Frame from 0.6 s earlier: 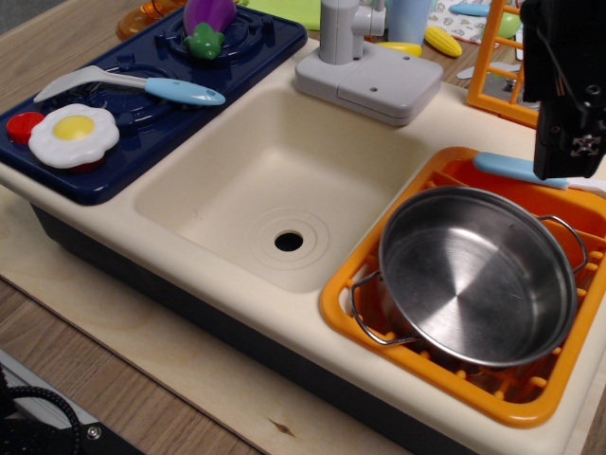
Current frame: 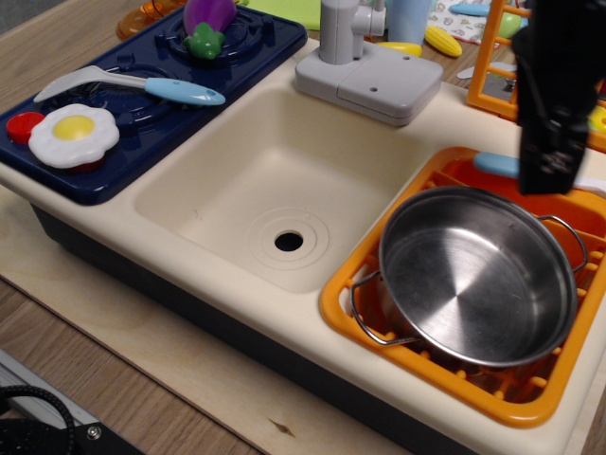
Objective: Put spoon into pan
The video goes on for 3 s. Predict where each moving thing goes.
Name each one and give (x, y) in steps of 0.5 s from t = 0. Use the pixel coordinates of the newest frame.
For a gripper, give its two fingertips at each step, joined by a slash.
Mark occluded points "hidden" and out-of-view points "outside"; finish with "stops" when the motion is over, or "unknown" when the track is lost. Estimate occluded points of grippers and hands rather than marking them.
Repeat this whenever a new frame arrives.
white spoon with blue handle: (540, 173) (540, 173) (540, 173) (541, 172) (545, 167) (550, 169) (548, 159)
black robot gripper: (547, 192)/(540, 169) (536, 194)/(526, 169) (524, 196)/(511, 169) (517, 193)/(502, 166) (515, 180)/(504, 159) (521, 181)/(513, 160) (520, 172)/(515, 151)

